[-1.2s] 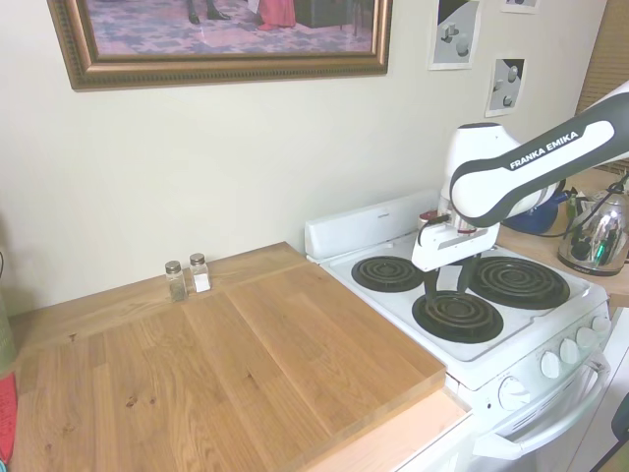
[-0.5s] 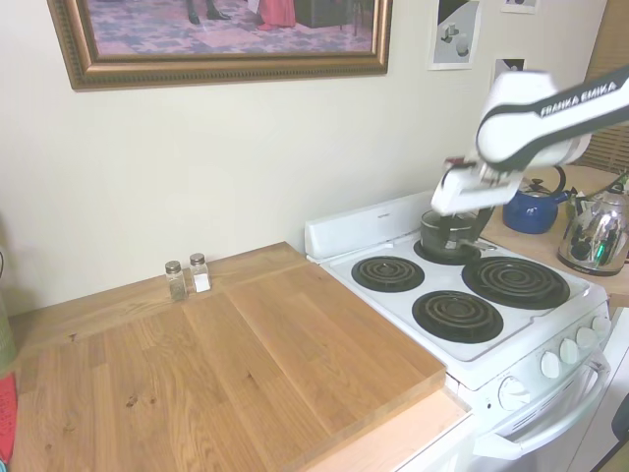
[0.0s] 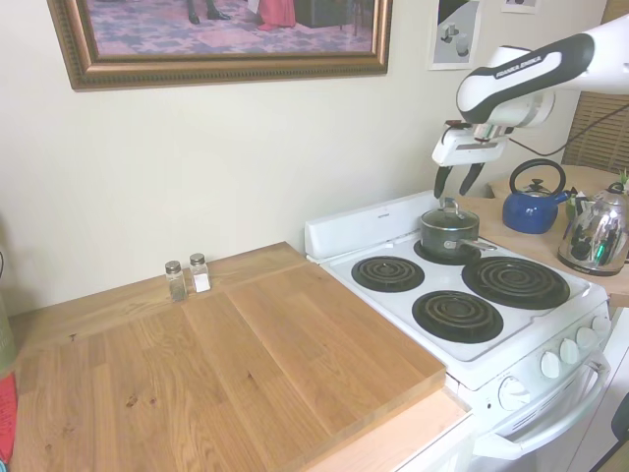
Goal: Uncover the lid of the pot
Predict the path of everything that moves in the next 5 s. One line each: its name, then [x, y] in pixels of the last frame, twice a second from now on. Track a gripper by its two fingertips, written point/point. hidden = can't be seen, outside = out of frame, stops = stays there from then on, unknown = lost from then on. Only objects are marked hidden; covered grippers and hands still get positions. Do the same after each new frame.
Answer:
glass pot lid: [449, 217] [449, 217] [449, 217] [449, 217] [449, 216] [452, 207] [454, 199] [401, 215] [339, 268] [328, 283] [324, 293]
robot gripper: [437, 198]/[462, 195] [441, 201]/[467, 198] [444, 204]/[469, 201] [445, 204]/[460, 202] [447, 210]/[453, 209] [449, 200]/[455, 199] [452, 191]/[457, 190] [398, 206]/[403, 204] [338, 260]/[343, 257] [329, 276]/[334, 273] [328, 286]/[333, 283]

